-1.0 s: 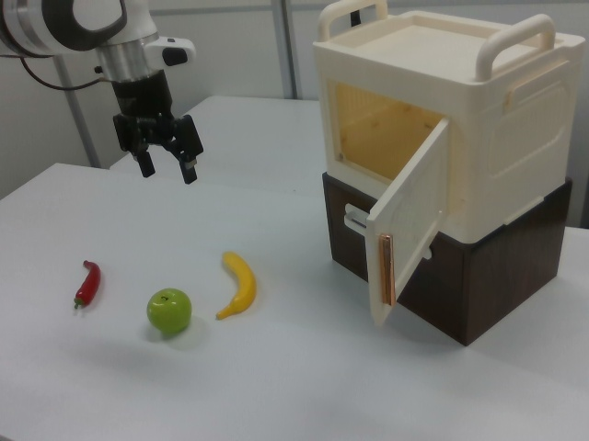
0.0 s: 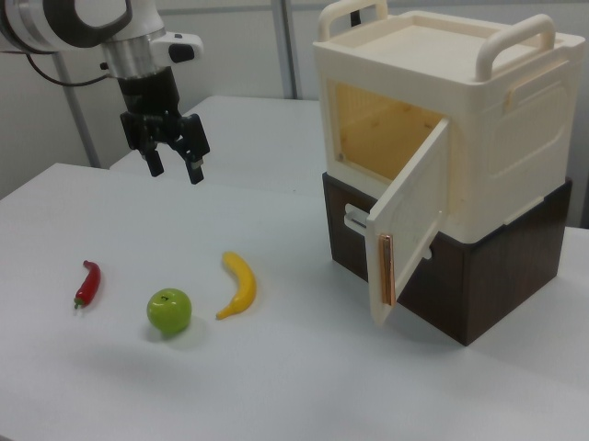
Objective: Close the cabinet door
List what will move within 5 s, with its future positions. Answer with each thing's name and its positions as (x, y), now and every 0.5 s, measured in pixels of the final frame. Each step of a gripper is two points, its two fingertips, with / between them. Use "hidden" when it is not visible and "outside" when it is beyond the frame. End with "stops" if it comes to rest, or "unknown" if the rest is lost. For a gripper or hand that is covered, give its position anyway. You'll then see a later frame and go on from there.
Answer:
cream cabinet door with copper handle: (408, 219) (408, 219) (408, 219) (408, 219) (403, 216) (395, 213) (384, 200) (369, 176) (365, 159) (376, 153) (388, 147)
gripper: (197, 182)/(160, 175) (199, 183)/(192, 181) (255, 161)/(254, 160) (357, 146)/(357, 146) (414, 185)/(414, 184) (415, 204)/(415, 204) (377, 186)/(376, 185) (354, 158)/(354, 158) (396, 125)/(395, 125) stops

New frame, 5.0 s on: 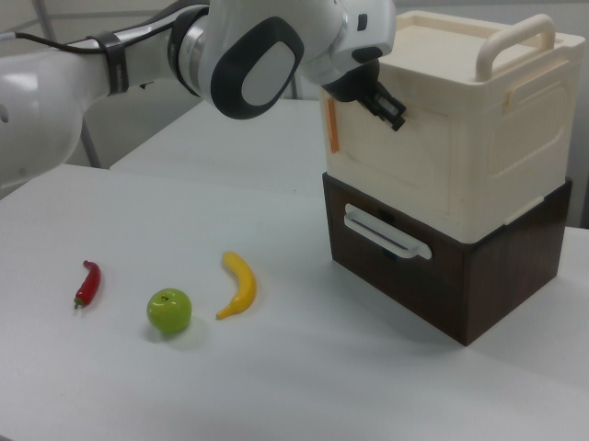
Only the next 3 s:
gripper: (400, 125)/(400, 125) (403, 121)/(403, 120) (356, 145)/(356, 145) (272, 156)/(272, 156) (213, 170)/(213, 170) (203, 173)/(197, 172) (190, 174)/(153, 167)

